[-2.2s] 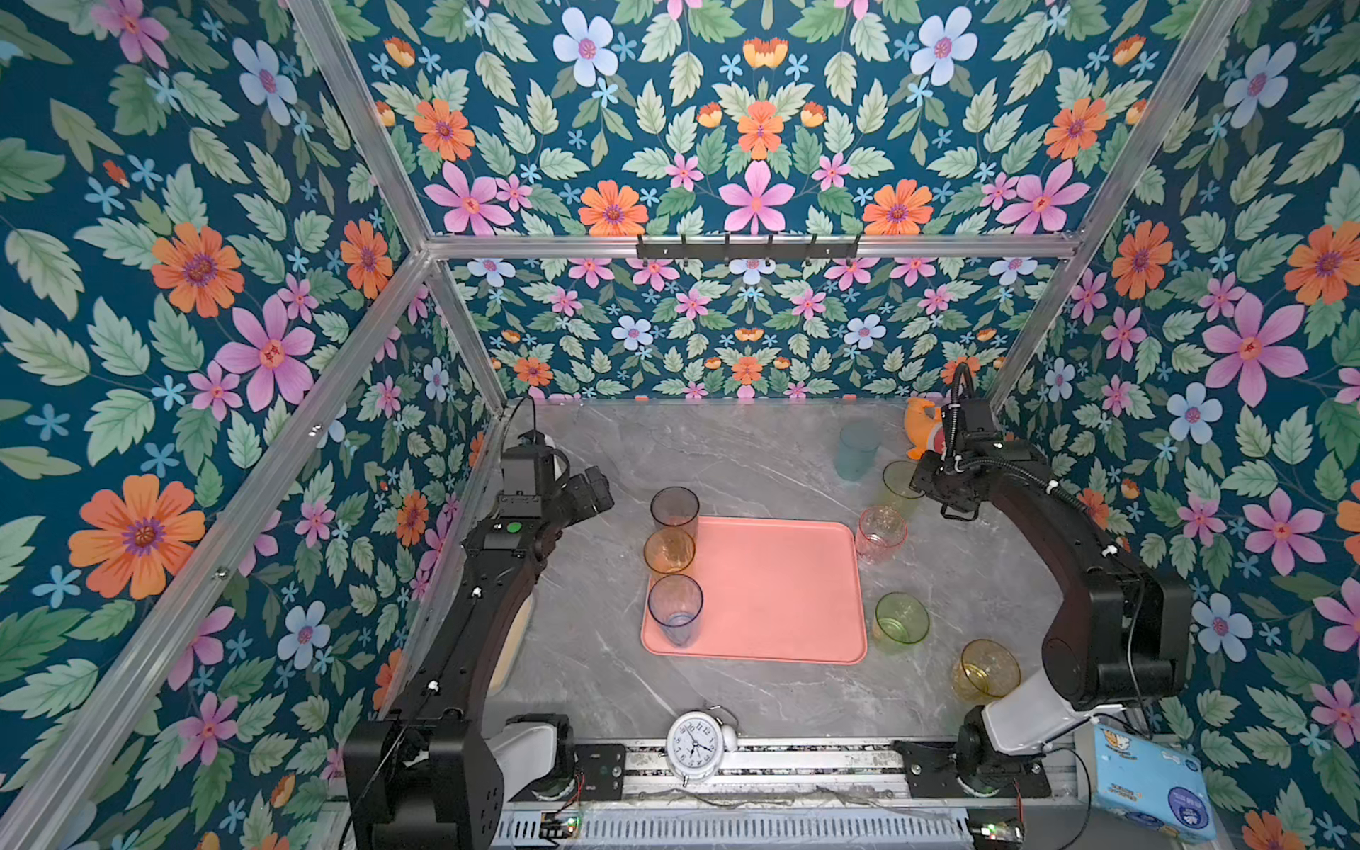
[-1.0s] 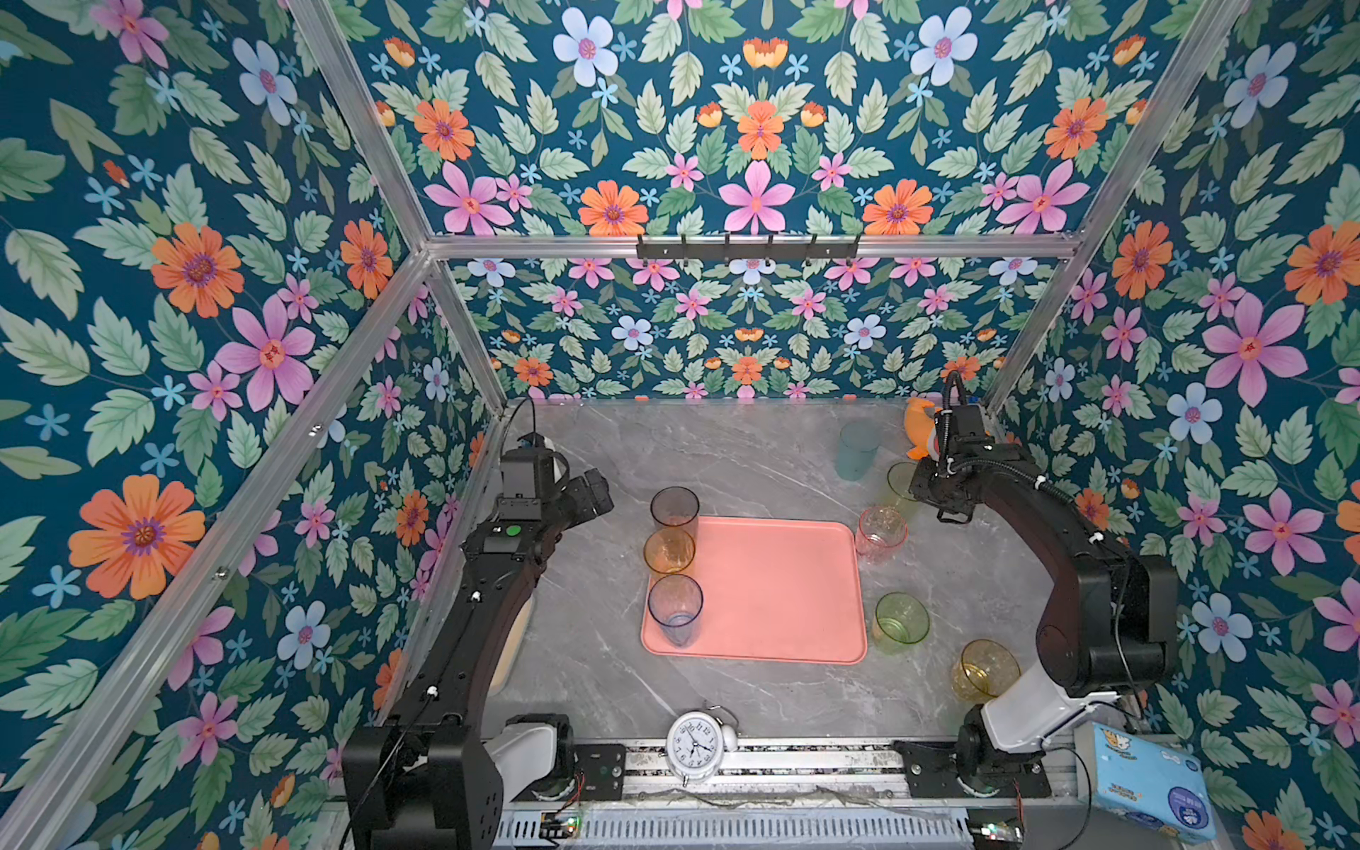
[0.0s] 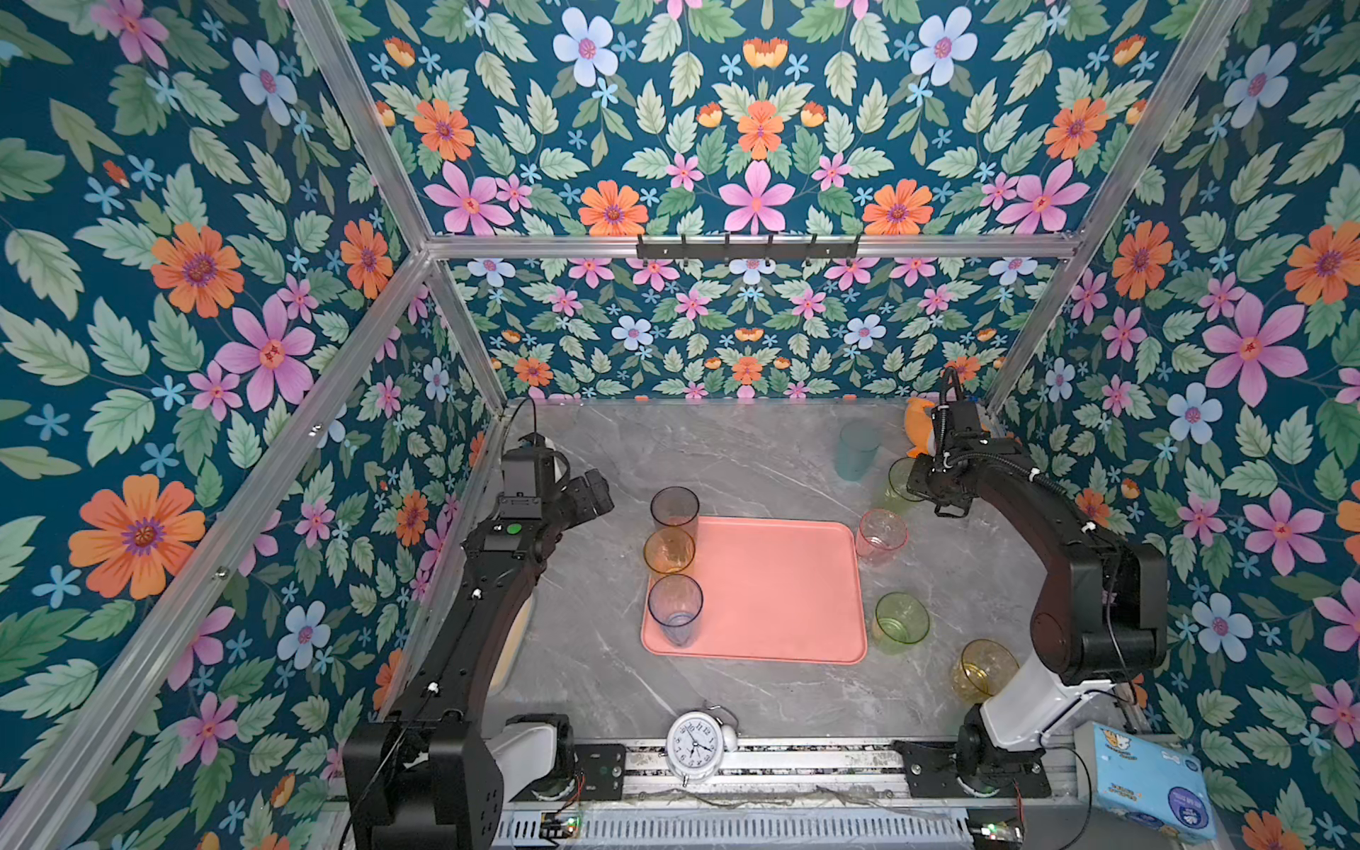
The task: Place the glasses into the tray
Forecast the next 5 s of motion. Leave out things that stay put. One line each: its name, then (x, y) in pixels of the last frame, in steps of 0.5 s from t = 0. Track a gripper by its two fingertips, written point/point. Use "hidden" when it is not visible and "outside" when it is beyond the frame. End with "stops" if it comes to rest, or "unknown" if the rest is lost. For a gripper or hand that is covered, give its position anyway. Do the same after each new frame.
tall yellow-green glass: (899, 487) (912, 455) (865, 450) (808, 482) (771, 517) (743, 527) stops
right gripper: (907, 487)/(916, 493) (927, 457)/(935, 463) (886, 454)/(895, 461) (828, 484)/(837, 490) (785, 518)/(794, 525) (753, 527)/(762, 533) (747, 524)/(756, 531) (744, 523)/(752, 529) stops

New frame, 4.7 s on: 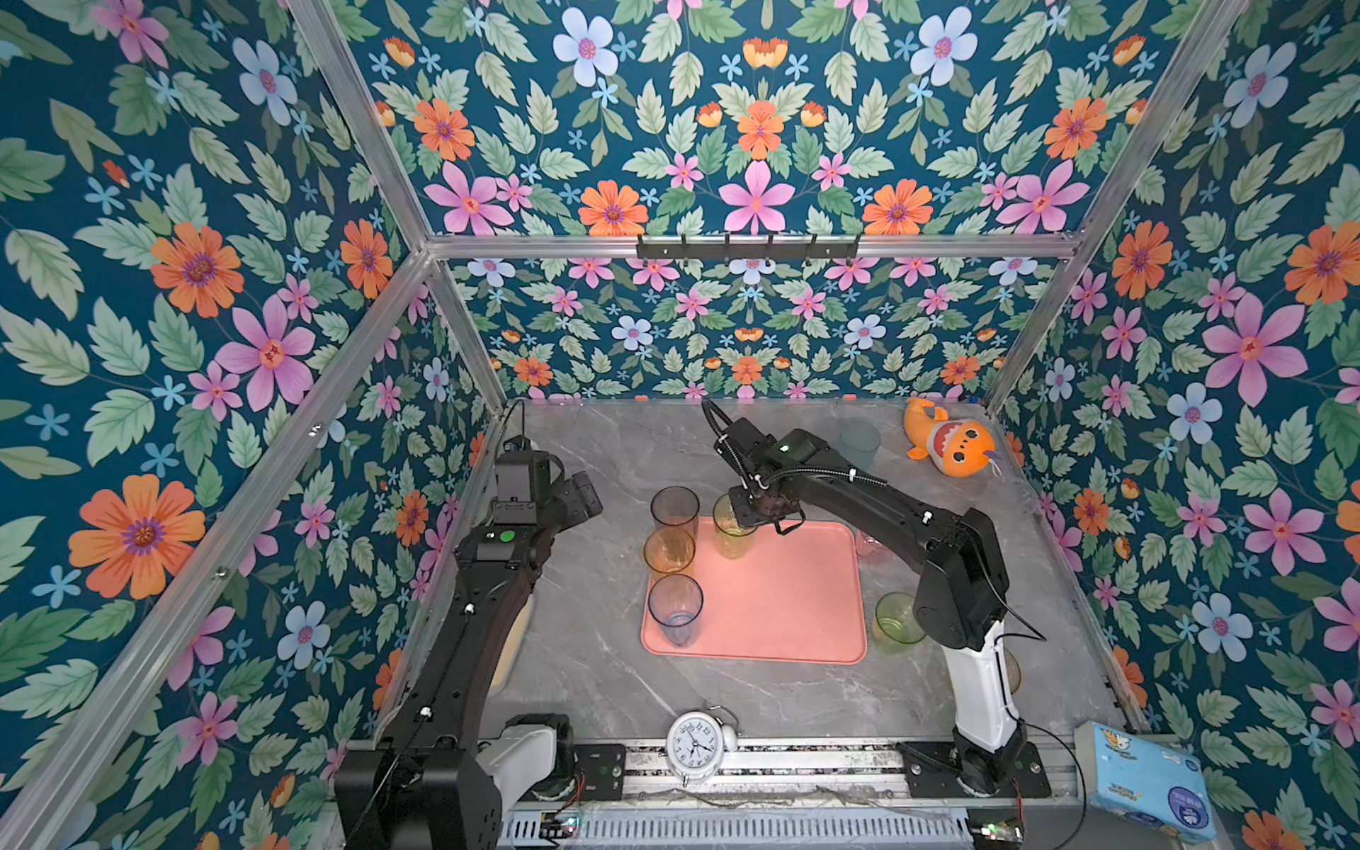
right gripper: (739, 518)/(752, 527) (738, 513)/(756, 522) (749, 496)/(768, 506) (797, 460)/(813, 470) (860, 427)/(875, 438) (879, 425)/(894, 438) (874, 428)/(889, 441) stops

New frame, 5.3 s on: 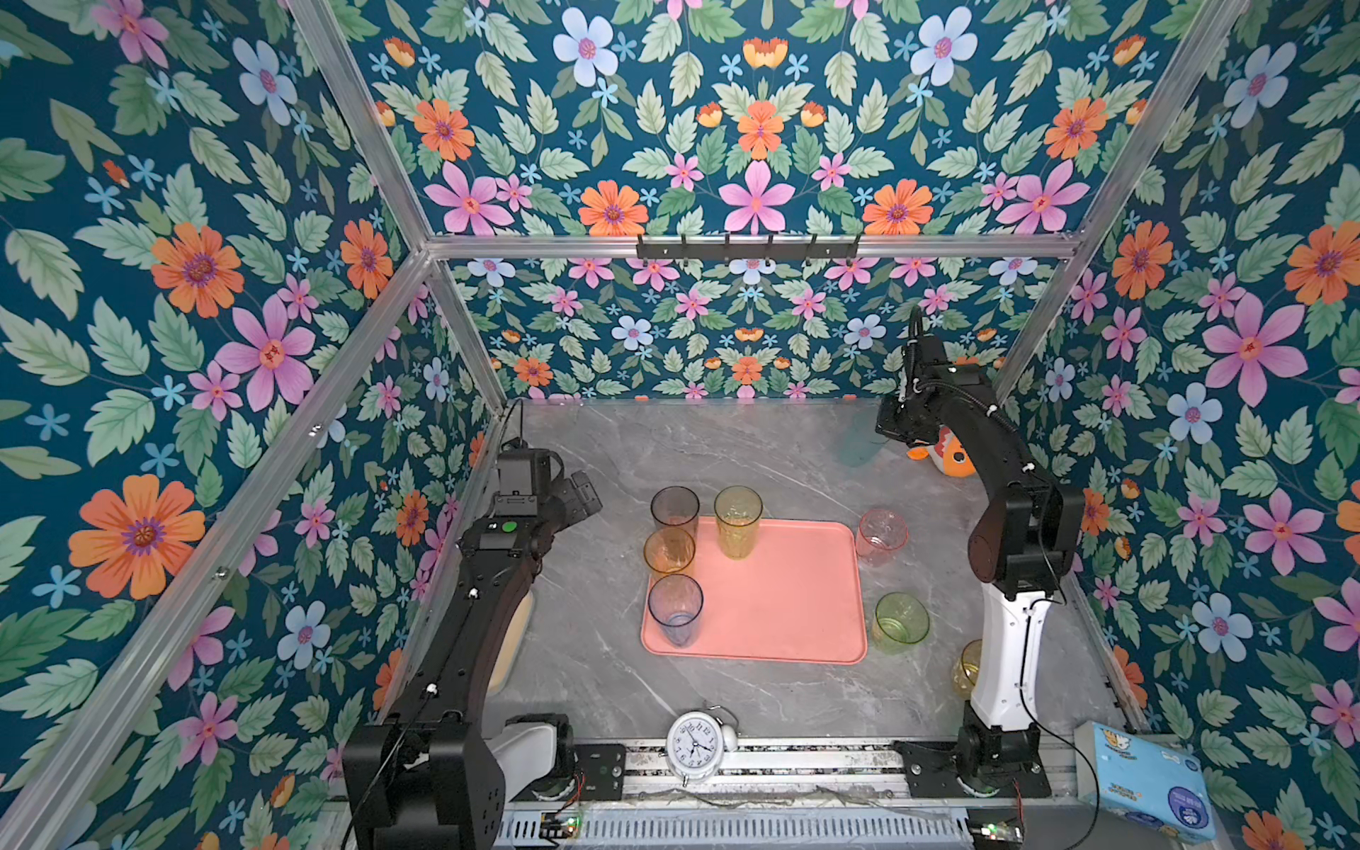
frosted teal glass: (861, 433) (861, 422) (840, 441) (806, 507) (783, 550) (764, 565) (745, 579) stops
right gripper: (876, 427)/(884, 433) (877, 420)/(886, 426) (855, 448)/(864, 454) (826, 506)/(835, 514) (801, 546)/(810, 552) (777, 560)/(786, 567) (754, 575)/(762, 581) (749, 574)/(757, 580) stops

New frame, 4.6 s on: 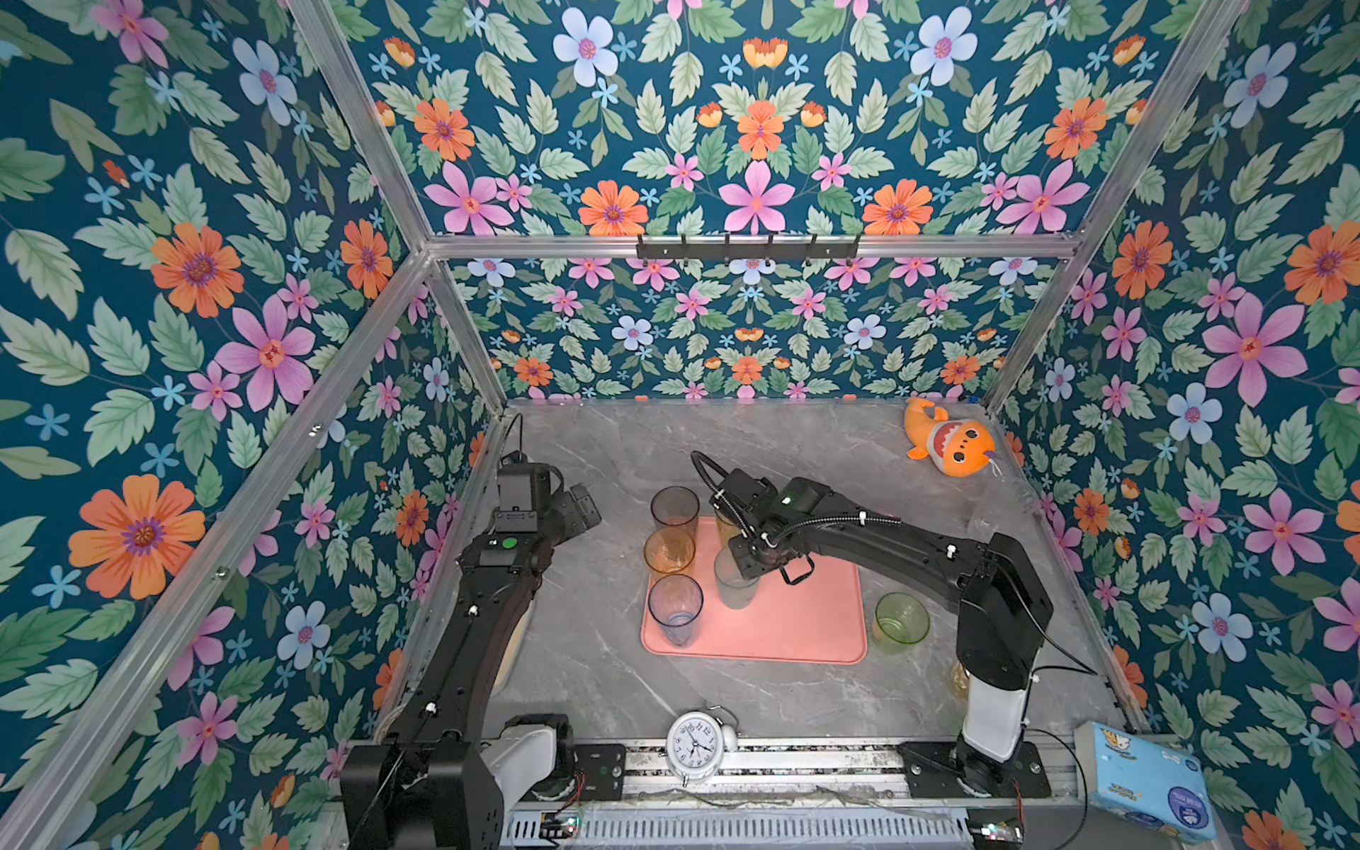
right gripper: (742, 572)/(754, 578) (743, 566)/(758, 573) (744, 561)/(761, 567) (776, 546)/(793, 555) (827, 498)/(844, 509) (902, 465)/(917, 478) (958, 469)/(972, 483) (1011, 475)/(1026, 489) (1016, 485)/(1031, 500) (1012, 491)/(1026, 506) (1009, 494)/(1023, 508)

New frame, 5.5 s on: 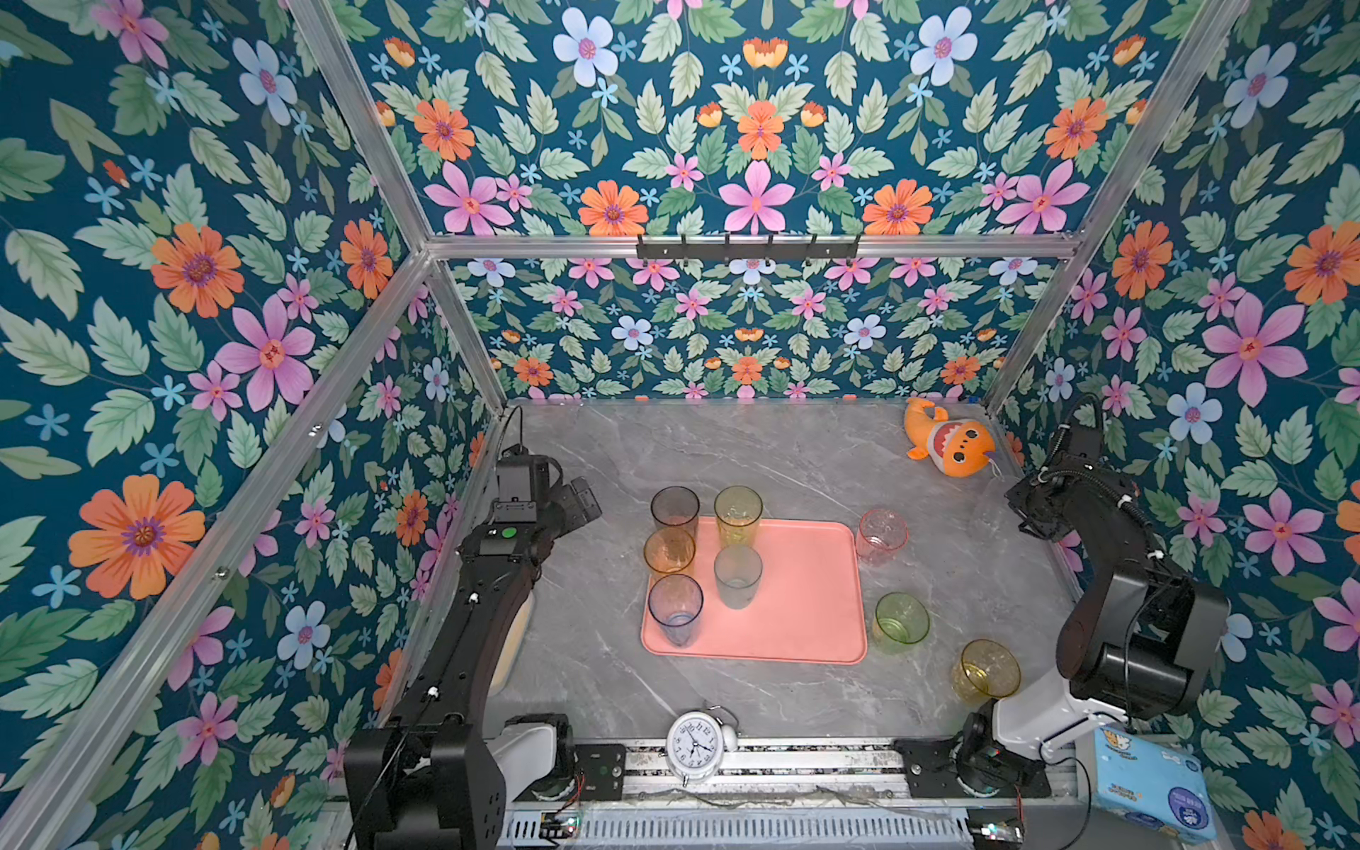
tall clear glass: (986, 510) (986, 508) (984, 489) (971, 444) (899, 438) (827, 491) (803, 539) (797, 591) (775, 618) (756, 618) (748, 618)
right gripper: (1005, 497)/(1018, 510) (1005, 497)/(1012, 506) (1007, 487)/(1014, 495) (999, 453)/(1005, 461) (931, 444)/(937, 453) (852, 487)/(858, 495) (822, 534)/(830, 541) (812, 580)/(821, 586) (787, 600)/(796, 606) (767, 603)/(775, 609) (761, 603)/(769, 610)

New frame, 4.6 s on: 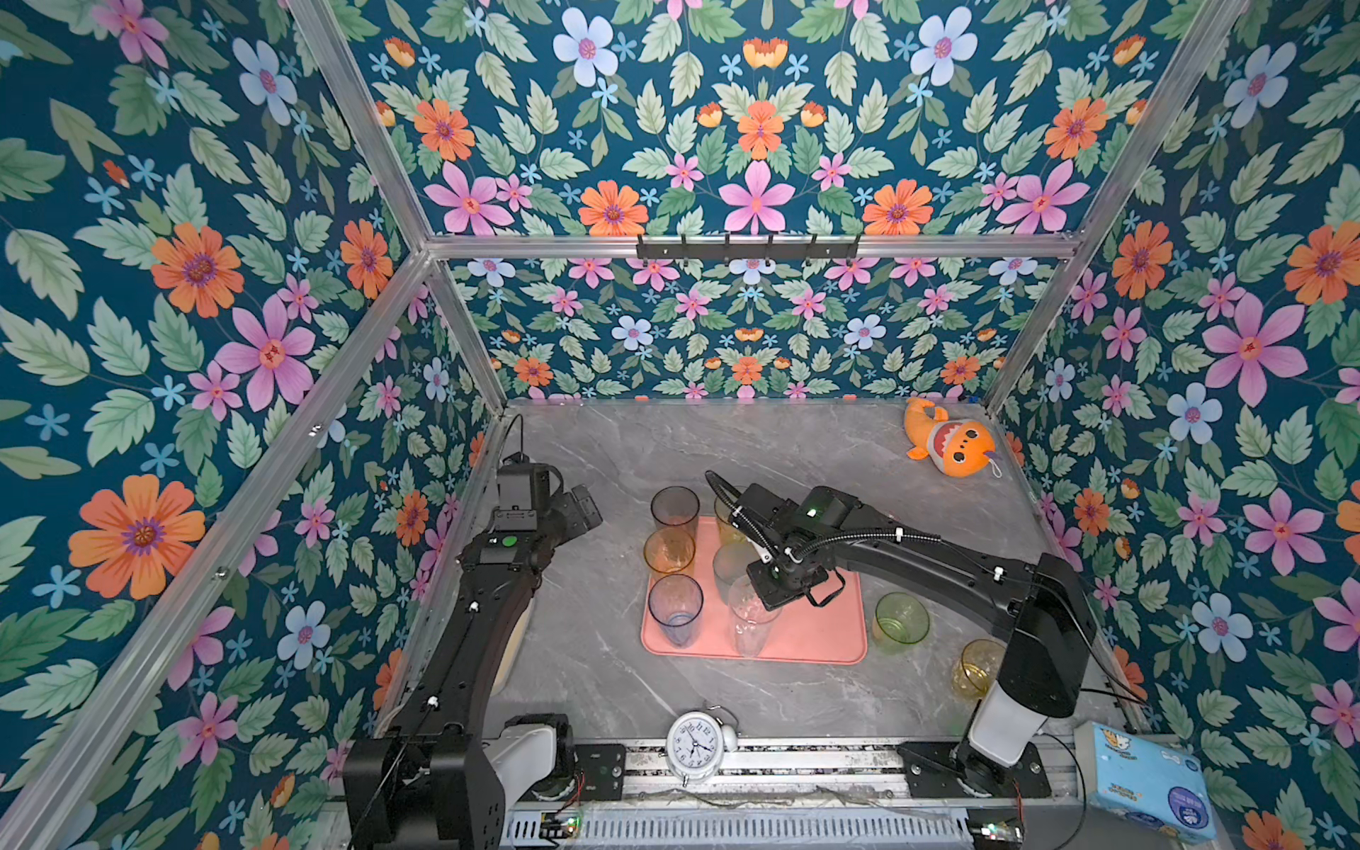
right gripper: (763, 603)/(771, 610) (760, 604)/(769, 610) (759, 606)/(767, 612) (757, 603)/(771, 611) (757, 599)/(773, 608) (759, 586)/(776, 599) (796, 553)/(815, 572) (868, 534)/(881, 556) (882, 534)/(896, 554) (896, 535)/(911, 551) (894, 531)/(909, 544)

